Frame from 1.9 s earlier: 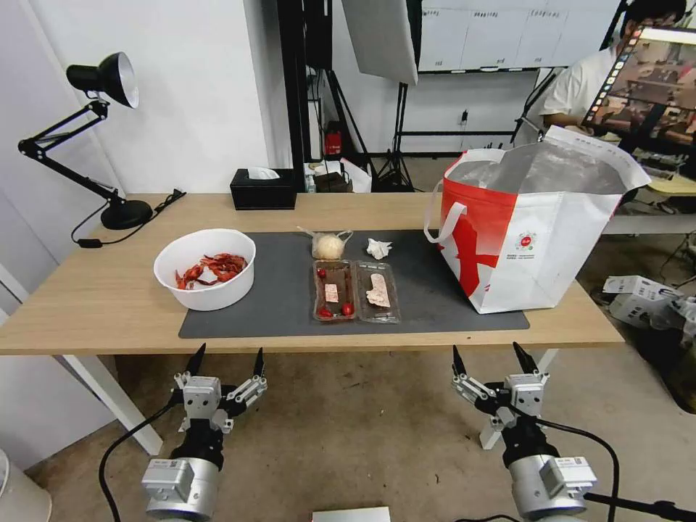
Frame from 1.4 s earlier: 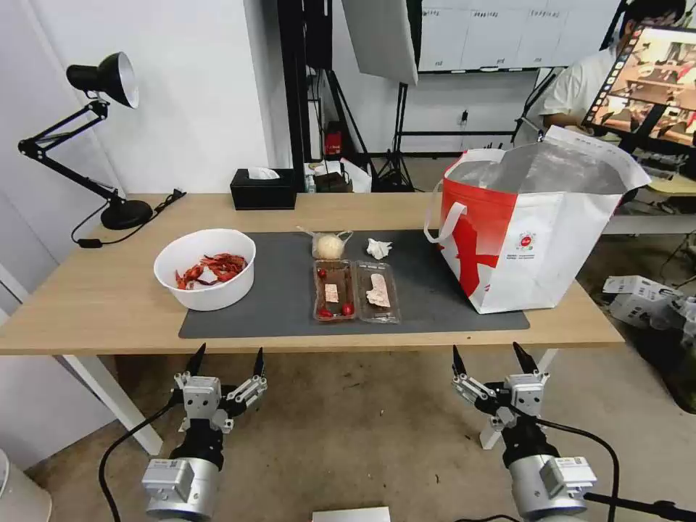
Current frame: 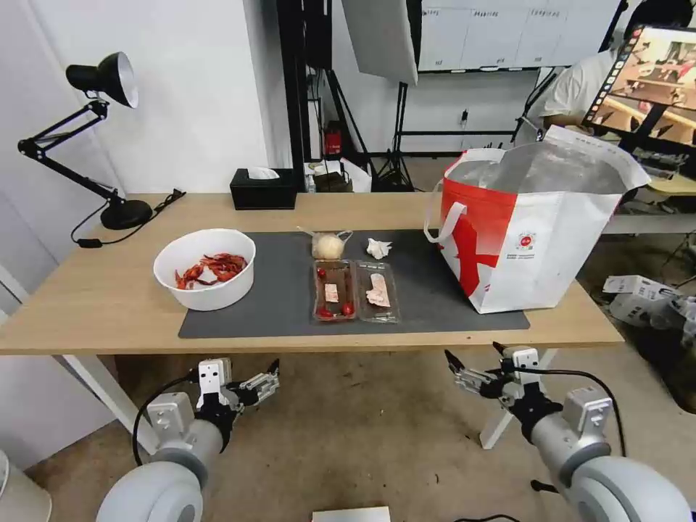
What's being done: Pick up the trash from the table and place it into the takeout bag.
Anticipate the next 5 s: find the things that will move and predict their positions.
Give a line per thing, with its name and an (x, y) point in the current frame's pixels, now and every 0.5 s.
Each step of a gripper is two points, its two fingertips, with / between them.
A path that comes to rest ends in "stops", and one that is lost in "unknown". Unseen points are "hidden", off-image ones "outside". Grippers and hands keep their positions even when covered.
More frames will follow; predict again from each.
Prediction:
clear plastic clamshell box with cherry tomatoes: (356, 291) (356, 291) (356, 291) (356, 291) (356, 291) (356, 291) (356, 291) (356, 289) (353, 284) (341, 282) (335, 286)
robot's left gripper: (230, 363)/(278, 357) (231, 339)/(278, 334) (221, 336)/(269, 331) (218, 338)/(265, 334) (216, 340)/(263, 335) (215, 341)/(263, 337) (213, 342)/(261, 337) (212, 342)/(260, 337) (212, 343)/(260, 338) (208, 342)/(256, 337) (202, 341)/(250, 336)
robot's right gripper: (488, 340)/(441, 346) (442, 319)/(412, 303) (380, 336)/(363, 302) (372, 322)/(355, 287) (368, 329)/(350, 293) (365, 331)/(348, 294) (367, 329)/(351, 292) (367, 325)/(352, 288) (380, 301)/(360, 269) (359, 279)/(329, 258) (333, 296)/(306, 269)

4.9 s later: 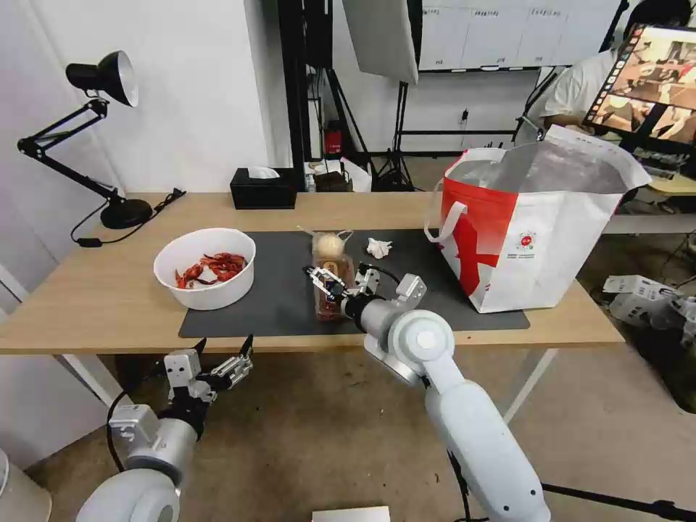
robot's left gripper: (203, 341)/(251, 336) (200, 337)/(248, 331) (213, 329)/(258, 323) (242, 324)/(275, 310) (272, 309)/(293, 284) (297, 307)/(317, 281) (309, 314)/(332, 289) (306, 319)/(333, 296) (314, 314)/(338, 292) (322, 303)/(332, 294) (327, 295)/(327, 294)
robot's right gripper: (332, 296)/(305, 269) (347, 220)/(315, 226) (320, 243)/(314, 250) (319, 263)/(319, 263) stops

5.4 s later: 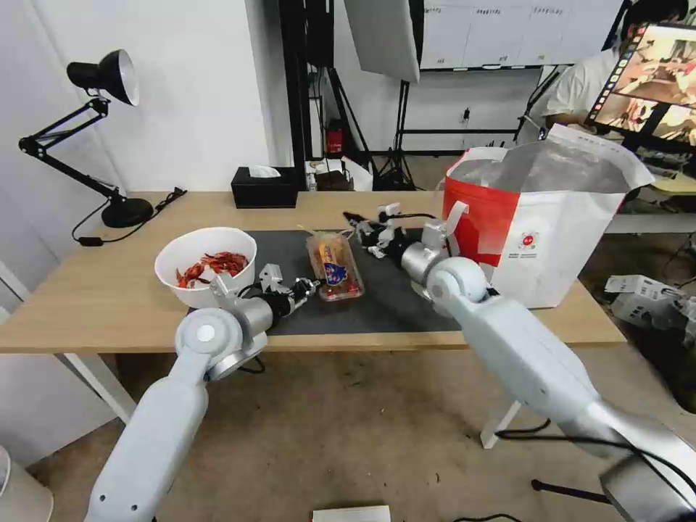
clear plastic clamshell box with cherry tomatoes: (334, 266) (335, 228) (410, 137) (486, 115) (539, 128) hidden hidden hidden hidden hidden hidden
robot's left gripper: (324, 280)/(324, 280) (320, 243)/(320, 243) (394, 145)/(394, 144) (496, 124)/(496, 124) (504, 147)/(515, 152) (485, 126)/(528, 139) (489, 96)/(553, 102) (374, 128)/(426, 140) (290, 231)/(337, 243) (268, 276)/(316, 287) (260, 290)/(308, 300)
robot's right gripper: (345, 213)/(345, 213) (432, 268)/(414, 274) (486, 328)/(441, 340) (488, 323)/(439, 331) (488, 325)/(440, 334) (487, 324)/(439, 333) (492, 321)/(444, 328) (509, 314)/(458, 319) (513, 308)/(461, 313) (508, 310)/(455, 318) (502, 319)/(449, 329)

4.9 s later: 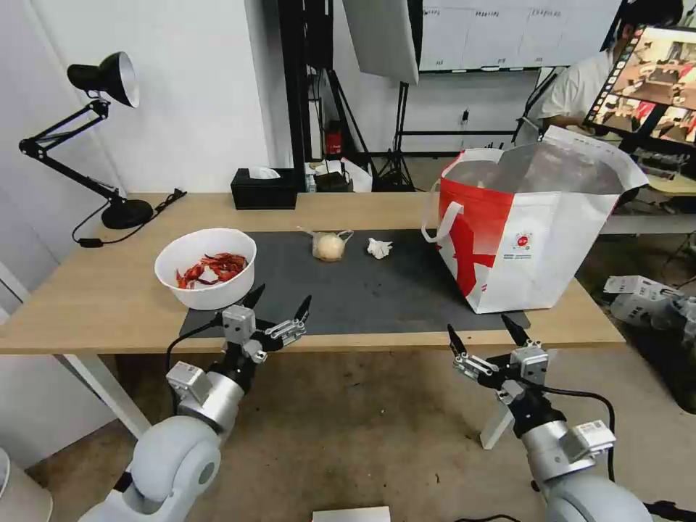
crumpled white tissue: (378, 248) (378, 248) (378, 248) (378, 248) (378, 248) (378, 248) (378, 248) (378, 248) (377, 242) (413, 190) (477, 130)
robot's left gripper: (261, 288)/(309, 298) (259, 293)/(307, 303) (249, 307)/(295, 318) (238, 318)/(284, 328) (230, 318)/(277, 328) (223, 320)/(271, 328) (222, 320)/(269, 328) (222, 320)/(270, 328) (223, 321)/(271, 329) (224, 322)/(271, 330) (229, 323)/(276, 332)
robot's right gripper: (503, 318)/(450, 328) (499, 321)/(447, 331) (489, 331)/(440, 341) (481, 335)/(433, 345) (430, 274)/(389, 287) (401, 226)/(364, 234) (396, 239)/(361, 243) (391, 245)/(366, 247) (378, 246)/(373, 246) (374, 192)/(374, 192) (511, 131)/(511, 131)

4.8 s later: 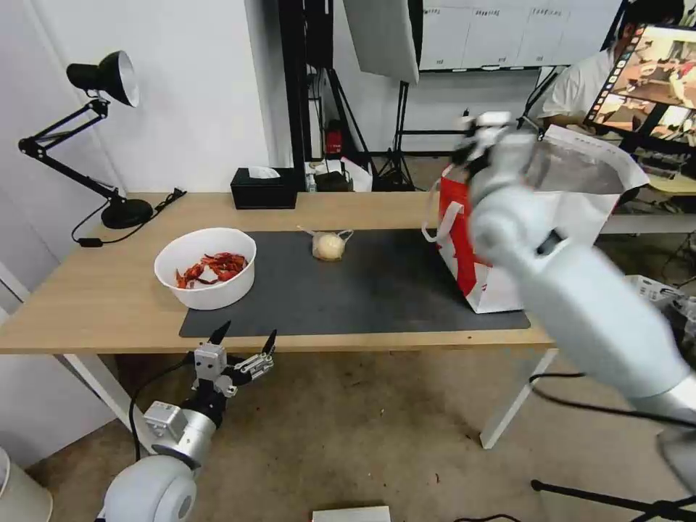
crumpled white tissue: (469, 125) (490, 138) (507, 148) hidden hidden hidden hidden hidden hidden hidden hidden
robot's left gripper: (227, 323)/(275, 332) (228, 320)/(277, 329) (227, 321)/(275, 329) (227, 317)/(275, 326) (229, 314)/(278, 323) (217, 339)/(266, 346) (213, 342)/(262, 349) (212, 340)/(262, 346) (205, 341)/(255, 347) stops
robot's right gripper: (469, 130)/(469, 130) (509, 155)/(506, 155) (513, 156)/(482, 153) (493, 138)/(444, 130) (473, 247)/(425, 257) (466, 338)/(418, 346) (459, 343)/(412, 352) (425, 294)/(383, 306) (362, 214)/(326, 225) (342, 226)/(310, 238) (344, 238)/(314, 250)

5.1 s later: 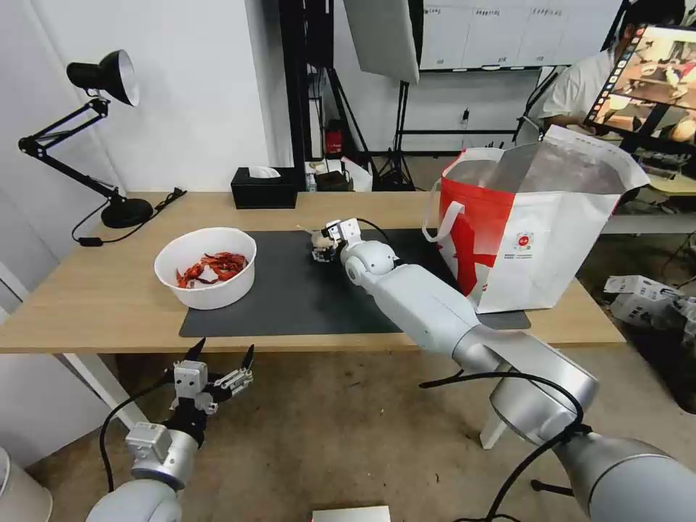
bun in clear plastic bag: (326, 244) (331, 232) (403, 137) (515, 161) (503, 159) hidden hidden hidden hidden hidden hidden
robot's left gripper: (202, 341)/(253, 347) (203, 338)/(254, 344) (206, 340)/(257, 346) (216, 341)/(266, 348) (215, 341)/(266, 347) (214, 337)/(265, 344) (194, 342)/(248, 345) (192, 360)/(246, 363) (190, 362)/(244, 365) (180, 351)/(235, 353) (126, 251)/(175, 244)
robot's right gripper: (341, 239)/(315, 248) (337, 227)/(328, 230) (408, 132)/(404, 133) (515, 155)/(506, 156) (519, 158)/(481, 163) (512, 149)/(460, 151) (448, 216)/(400, 226) (442, 329)/(397, 342) (443, 339)/(398, 349) stops

